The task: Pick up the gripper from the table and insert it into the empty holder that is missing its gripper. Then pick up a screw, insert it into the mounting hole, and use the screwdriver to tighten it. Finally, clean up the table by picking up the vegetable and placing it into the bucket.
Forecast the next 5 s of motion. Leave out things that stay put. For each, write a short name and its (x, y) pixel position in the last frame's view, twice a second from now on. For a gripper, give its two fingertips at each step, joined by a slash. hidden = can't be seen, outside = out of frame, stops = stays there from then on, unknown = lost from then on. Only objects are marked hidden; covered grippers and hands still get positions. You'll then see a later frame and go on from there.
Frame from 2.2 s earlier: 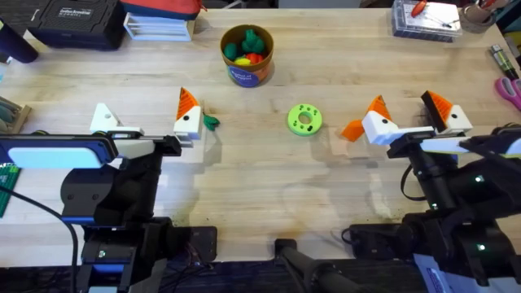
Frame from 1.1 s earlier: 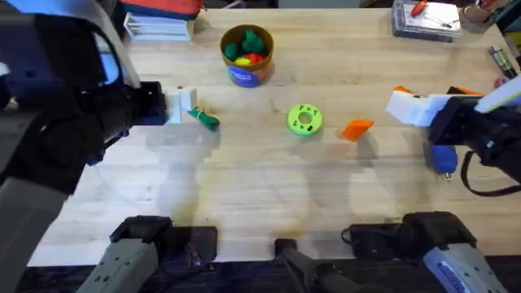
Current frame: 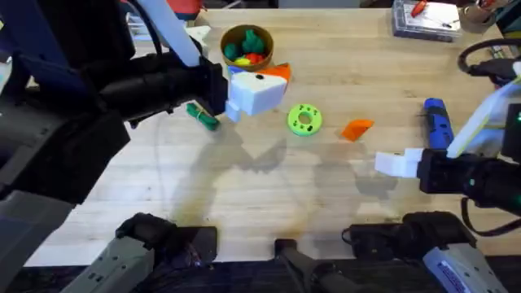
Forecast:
left gripper: (209, 27)/(289, 64) (177, 56)/(265, 89) (161, 87)/(243, 104) (180, 100)/(252, 124) (215, 114)/(274, 164) (218, 116)/(274, 167) (220, 117)/(275, 171) stops
right gripper: (387, 155)/(438, 155) (387, 155)/(438, 155) (387, 155)/(438, 155) (387, 155)/(438, 155) (387, 155)/(438, 155) (389, 148)/(439, 147) (391, 140)/(439, 140) (388, 132)/(433, 131) (361, 119)/(400, 114) (356, 122)/(390, 105) (356, 128)/(384, 110)

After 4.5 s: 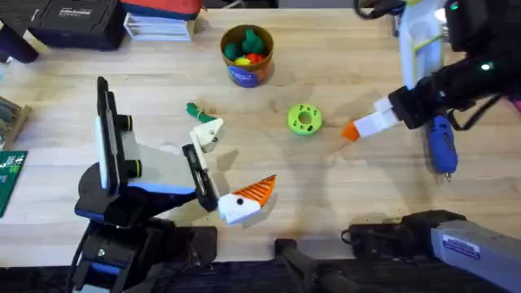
orange gripper finger: (357, 129) (357, 129) (357, 129) (357, 129) (361, 113) (338, 113) (299, 129) (274, 135) (255, 135) (245, 130) (239, 131)
right gripper: (356, 122)/(390, 105) (356, 128)/(384, 110) (359, 128)/(377, 115) (363, 125)/(371, 118) (367, 111)/(372, 106) (343, 117)/(345, 112) (306, 132)/(308, 133) (282, 134)/(285, 141) (265, 132)/(268, 139) (254, 127)/(257, 135) (248, 128)/(251, 135)

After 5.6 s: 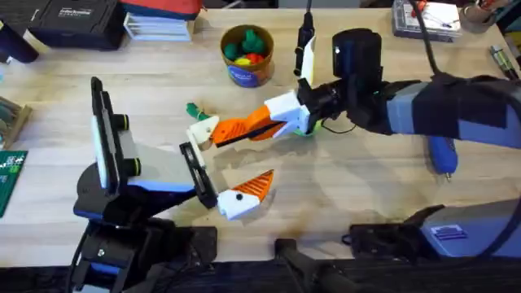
orange gripper finger: (231, 131) (229, 129) (225, 128) (225, 132) (225, 138) (222, 137) (217, 133) (212, 128) stops
left gripper: (218, 116)/(274, 169) (215, 115)/(272, 164) (212, 113)/(271, 160) (216, 116)/(273, 167) (222, 120)/(276, 175) (220, 119)/(274, 172) (215, 116)/(272, 165) (209, 113)/(268, 157) (203, 111)/(264, 149) (202, 110)/(263, 147) (206, 111)/(266, 152)
right gripper: (241, 129)/(244, 136) (238, 125)/(241, 133) (234, 125)/(238, 133) (234, 128)/(237, 136) (234, 133)/(238, 140) (229, 131)/(233, 139) (224, 126)/(228, 134) (217, 122)/(220, 130) (210, 120)/(214, 128) stops

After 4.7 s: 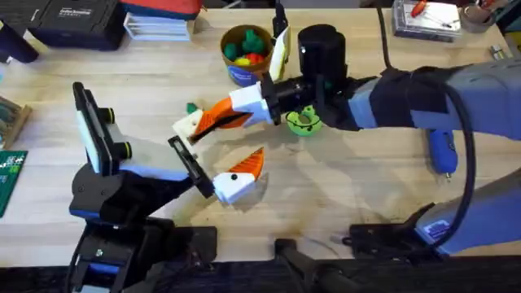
orange gripper finger: (206, 125) (212, 128) (212, 128) (218, 132) (224, 135) (228, 138) stops
left gripper: (202, 110)/(263, 146) (209, 112)/(268, 155) (210, 112)/(269, 157) (227, 121)/(272, 166) (244, 130)/(275, 175) (255, 135)/(277, 180) stops
right gripper: (209, 120)/(212, 127) (208, 122)/(212, 130) (208, 121)/(212, 133) (222, 94)/(226, 110) (235, 66)/(239, 87) (258, 55)/(270, 76) (287, 107)/(321, 107) (293, 123)/(325, 111) (294, 120)/(320, 104) (297, 118)/(317, 104) (299, 116)/(313, 105)

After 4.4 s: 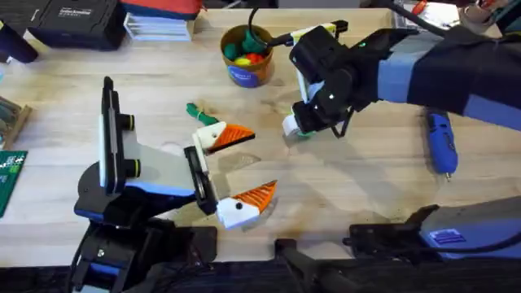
small black screw: hidden hidden hidden hidden hidden (288, 94) (245, 93) (221, 124) (215, 133) stops
right gripper: (296, 119)/(318, 103) (298, 116)/(314, 105) (300, 113)/(310, 106) (303, 110)/(306, 107) (304, 106)/(307, 103) (287, 92)/(291, 90) (244, 91)/(248, 90) (219, 122)/(223, 122) (213, 132)/(217, 131) stops

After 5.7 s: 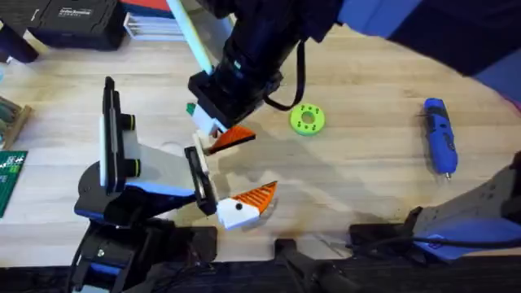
orange gripper finger: (229, 138) (229, 139) (229, 138) (229, 138) (231, 142) (240, 159) stops
small black screw: (215, 135) hidden hidden (215, 135) (216, 140) (222, 158) stops
left gripper: (256, 136)/(278, 181) (255, 136)/(276, 179) (255, 135)/(276, 179) (256, 136)/(277, 180) (258, 140)/(275, 176) (265, 155)/(266, 158) stops
right gripper: (213, 134)/(217, 133) (207, 144)/(224, 130) (225, 145)/(253, 120) (260, 136)/(292, 108) (299, 175)/(322, 143) (312, 183)/(331, 147) (356, 129)/(392, 115) (423, 110)/(473, 111) (430, 119)/(477, 122) (428, 120)/(463, 125) (427, 120)/(453, 126)

